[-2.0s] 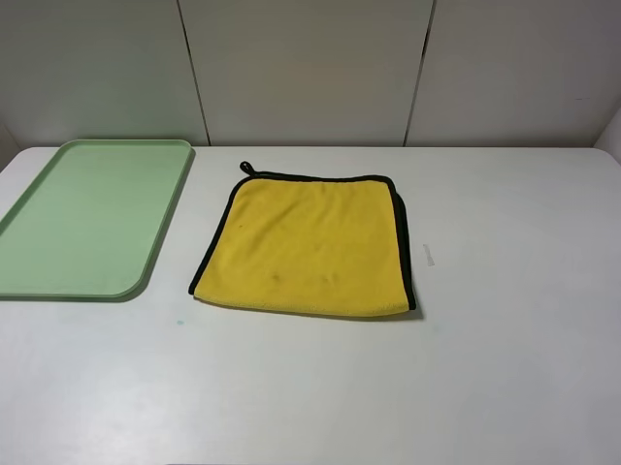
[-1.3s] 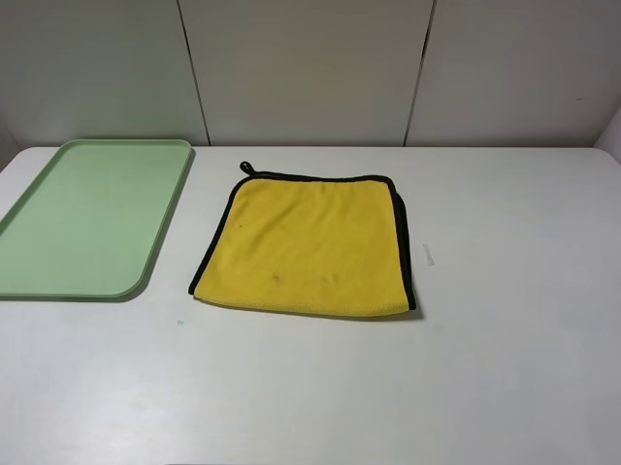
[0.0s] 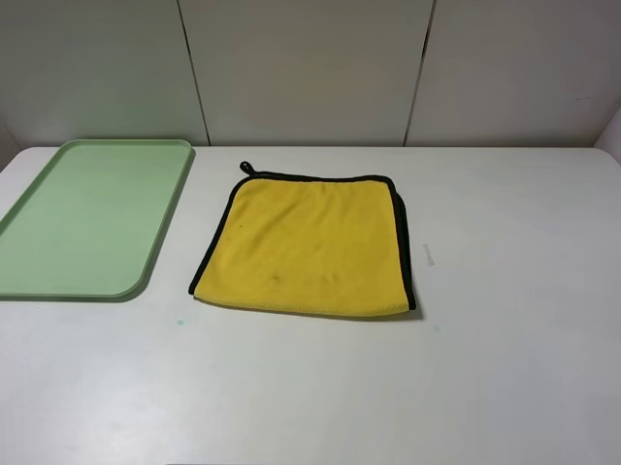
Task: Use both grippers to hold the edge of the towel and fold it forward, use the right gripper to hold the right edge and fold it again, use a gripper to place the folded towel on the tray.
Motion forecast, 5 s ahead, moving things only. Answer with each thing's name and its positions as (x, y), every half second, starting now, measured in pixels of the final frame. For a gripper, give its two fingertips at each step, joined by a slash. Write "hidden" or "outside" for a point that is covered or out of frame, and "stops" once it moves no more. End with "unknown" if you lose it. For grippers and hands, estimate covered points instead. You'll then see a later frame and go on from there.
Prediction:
left gripper: outside outside (16, 306)/(0, 242) (49, 283)/(21, 219) (83, 260)/(42, 197) (117, 242)/(71, 177) (147, 243)/(130, 168) (182, 265)/(183, 190) (197, 292)/(208, 224) (199, 308)/(217, 246) (200, 310)/(221, 252)
right gripper: outside outside outside outside outside (487, 295)/(494, 199) (460, 306)/(465, 223) (442, 313)/(448, 237) (435, 313)/(443, 240) (432, 311)/(442, 239) (430, 311)/(440, 238)

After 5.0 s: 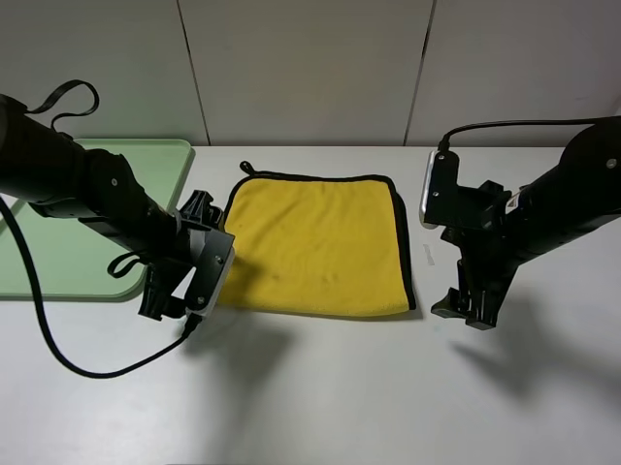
yellow towel with black trim: (308, 248) (308, 248) (308, 248) (308, 248) (308, 248) (308, 248) (308, 247) (308, 245) (308, 244) (310, 239) (310, 235)
left gripper: (200, 310)/(221, 252) (200, 310)/(221, 252) (200, 310)/(221, 252) (200, 310)/(221, 252) (200, 310)/(221, 252) (204, 300)/(216, 267) (208, 291)/(212, 280) (210, 290)/(213, 283) (210, 285)/(213, 278) (210, 257)/(212, 250) (201, 219)/(202, 212)
right gripper: (431, 310)/(441, 237) (420, 317)/(426, 246) (395, 321)/(402, 256) (390, 326)/(397, 263) (386, 323)/(394, 264) (387, 314)/(392, 279) (389, 310)/(390, 287) (389, 303)/(392, 293) (389, 301)/(392, 292) (390, 294)/(394, 286) (395, 285)/(399, 276)

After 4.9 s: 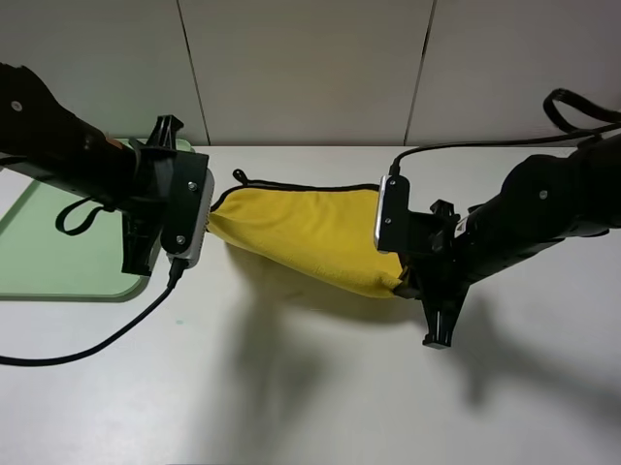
yellow towel with black trim: (312, 234) (304, 238) (296, 234) (296, 238) (304, 251) (307, 260) (309, 267) stops
left gripper: (204, 223)/(205, 216) (192, 205)/(194, 198) (190, 180)/(191, 171) (191, 187)/(192, 179) (206, 209)/(207, 202) (212, 222)/(213, 215) (215, 232)/(216, 225) (215, 232)/(216, 226) (215, 233)/(216, 225) (217, 242)/(217, 212) (219, 249)/(216, 200)
right gripper: (393, 292)/(397, 283) (402, 265)/(407, 256) (427, 263)/(432, 253) (427, 263)/(432, 253) (422, 250)/(428, 241) (407, 252)/(412, 242) (390, 253)/(395, 244) (397, 242)/(401, 233) (394, 234)/(398, 225) (390, 247)/(400, 214) (383, 246)/(406, 205)

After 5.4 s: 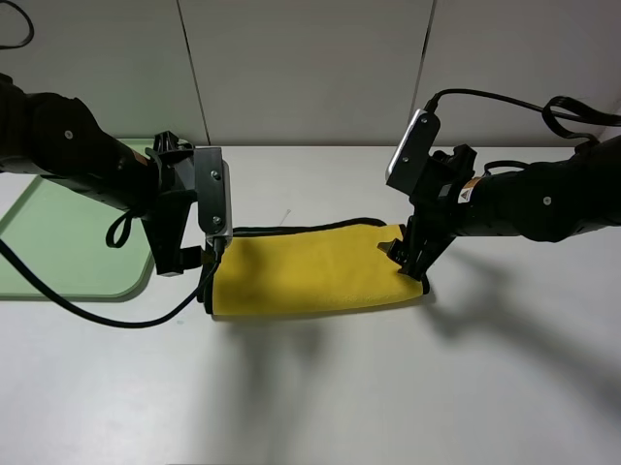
left gripper: (220, 254)/(215, 191) (220, 254)/(215, 191) (220, 254)/(215, 191) (220, 253)/(215, 190) (221, 251)/(215, 188) (222, 248)/(215, 185) (222, 248)/(215, 185) (222, 247)/(215, 184) (222, 247)/(215, 184) (228, 240)/(206, 192) (235, 232)/(193, 202)
right gripper: (378, 246)/(409, 199) (378, 243)/(413, 196) (380, 225)/(413, 200) (395, 205)/(418, 201) (494, 211)/(500, 232) outside outside outside outside outside outside

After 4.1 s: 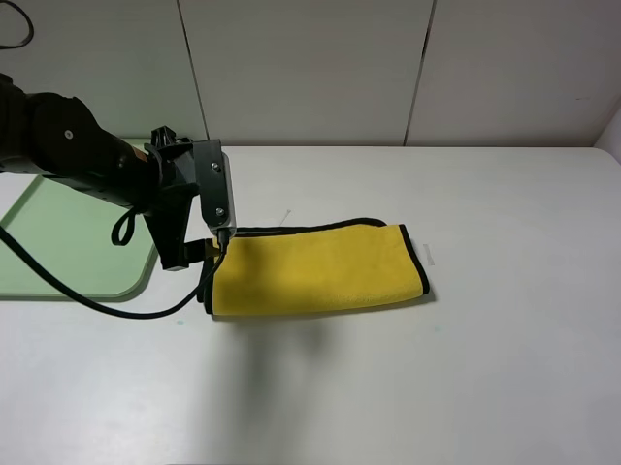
left gripper: (222, 247)/(215, 184) (229, 238)/(203, 194) (236, 230)/(190, 204) (243, 221)/(177, 215) (242, 253)/(173, 255) (242, 270)/(174, 275) (242, 270)/(178, 275) (241, 272)/(182, 275) (241, 275)/(186, 274) (228, 276)/(199, 276) (222, 276)/(206, 275)

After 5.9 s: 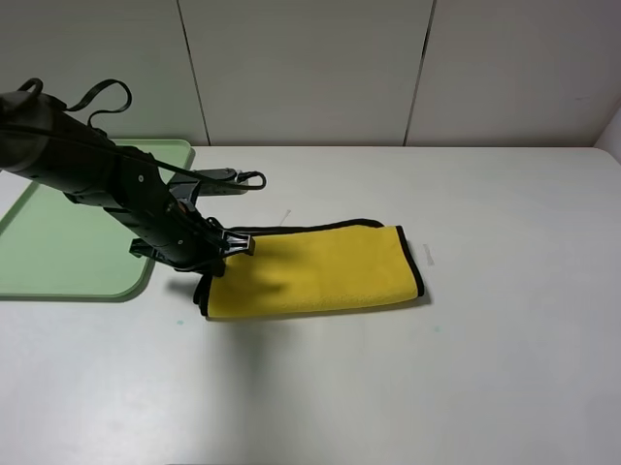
yellow towel with black trim: (308, 270) (295, 266) (284, 263) (278, 263) (279, 268) (281, 272) (281, 272) (281, 272) (283, 271) stops
left gripper: (218, 276)/(207, 275) (208, 257)/(197, 256) (198, 243)/(188, 241) (193, 243)/(182, 241) (194, 257)/(183, 255) (198, 276)/(184, 273) (209, 280)/(177, 277) (220, 280)/(168, 276) (219, 276)/(182, 271) (214, 269)/(197, 265) (211, 265)/(200, 263)

